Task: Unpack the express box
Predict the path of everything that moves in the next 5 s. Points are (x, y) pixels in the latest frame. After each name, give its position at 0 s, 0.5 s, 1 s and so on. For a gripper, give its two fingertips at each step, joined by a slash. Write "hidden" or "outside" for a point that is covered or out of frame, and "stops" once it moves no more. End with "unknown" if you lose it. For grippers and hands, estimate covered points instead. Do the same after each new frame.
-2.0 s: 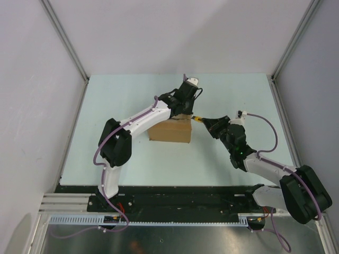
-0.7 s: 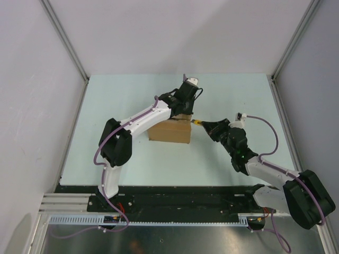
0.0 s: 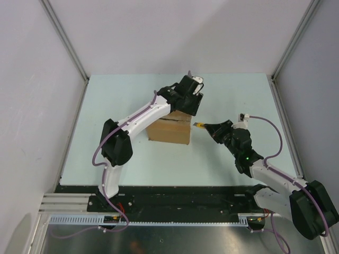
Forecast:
yellow utility knife: (203, 126) (203, 128) (203, 128) (204, 128) (205, 126) (204, 121) (203, 120) stops
robot's left gripper: (185, 108)/(195, 112) (178, 119)/(185, 123) (187, 135)/(188, 136) (190, 128)/(192, 130) (189, 115)/(197, 119) (188, 107)/(196, 109) (190, 110)/(193, 111) (190, 110)/(192, 111) stops
robot's right gripper: (206, 125)/(206, 126) (206, 127)/(206, 128) (206, 128)/(206, 129) (208, 127)/(208, 127) (208, 125)/(209, 126) (207, 121)/(207, 121) (206, 119)/(206, 120) (205, 118)/(205, 119) (203, 118)/(204, 119) stops

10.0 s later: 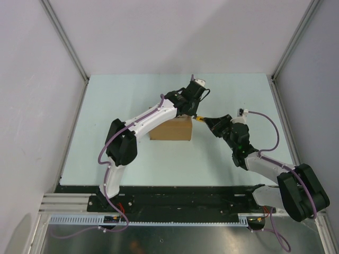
brown cardboard box: (171, 124) (171, 124) (171, 124) (171, 124) (171, 124) (171, 124) (171, 124) (169, 125) (166, 126) (162, 125) (158, 126)
yellow utility knife: (202, 119) (202, 119) (201, 119) (201, 121) (202, 124) (201, 119) (200, 108) (196, 106) (188, 115) (181, 124) (179, 129)
robot's left gripper: (191, 112)/(191, 112) (191, 111)/(191, 111) (191, 112)/(191, 112) (190, 112)/(190, 112) (190, 112)/(190, 112) (192, 112)/(192, 112) (191, 110)/(197, 112) (168, 135)/(169, 136) (156, 136)/(158, 136) (145, 126)/(149, 125) (134, 119)/(148, 118)
robot's right gripper: (205, 119)/(206, 119) (204, 118)/(205, 119) (203, 119)/(203, 120) (203, 121)/(204, 122) (203, 123)/(204, 124) (211, 123)/(211, 124) (208, 112)/(209, 112) (193, 102)/(194, 102) (186, 114)/(186, 114) (178, 125)/(179, 125) (179, 130)/(181, 130)

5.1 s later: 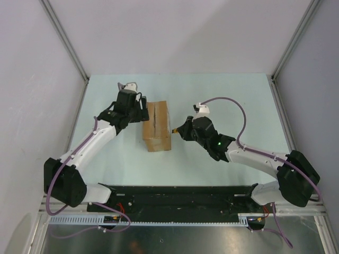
yellow utility knife: (179, 130) (179, 130) (179, 131) (178, 131) (179, 129) (183, 122) (183, 104) (174, 98) (177, 106) (174, 116) (175, 121)
robot's left gripper: (133, 116)/(148, 114) (142, 121)/(155, 121) (144, 123)/(158, 124) (143, 124)/(154, 125) (146, 124)/(154, 125) (147, 120)/(161, 123) (130, 119)/(141, 118) (145, 151)/(147, 151) (142, 143)/(144, 143) (129, 131)/(131, 130) (127, 124)/(131, 123)
robot's right gripper: (179, 129)/(180, 129) (179, 129)/(180, 129) (179, 129)/(180, 129) (179, 129)/(180, 129) (179, 129)/(180, 129) (185, 122)/(186, 122) (184, 103)/(185, 103) (172, 97)/(173, 97) (175, 107)/(176, 106) (173, 116)/(174, 116) (174, 124)/(175, 124)

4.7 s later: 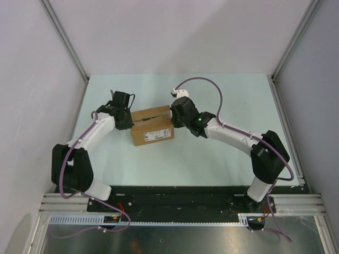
yellow utility knife: (174, 120) (176, 123) (189, 118) (190, 118) (190, 118) (190, 118) stops
robot's left gripper: (128, 128)/(130, 127) (127, 121)/(131, 120) (127, 108)/(135, 106) (165, 104)/(178, 109) (171, 106)/(179, 110) (172, 108)/(178, 111) stops
robot's right gripper: (173, 121)/(174, 120) (176, 125)/(177, 125) (191, 117)/(192, 117) (195, 122)/(196, 122) (195, 119)/(196, 119) (193, 117)/(193, 118) stops

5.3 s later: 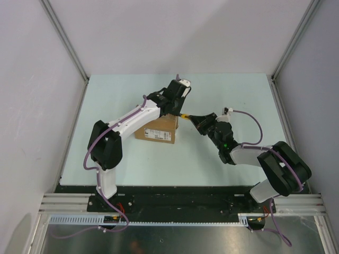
yellow utility knife: (188, 117) (187, 117) (186, 117) (185, 117) (185, 118) (185, 119) (185, 120) (184, 120) stops
robot's right gripper: (190, 116)/(191, 117) (189, 117)/(190, 117) (188, 117)/(189, 118) (188, 117)/(188, 118) (187, 118)/(188, 118) (187, 119)/(187, 119) (186, 120)/(187, 120) (186, 120)/(187, 121) (186, 122)/(186, 122) stops

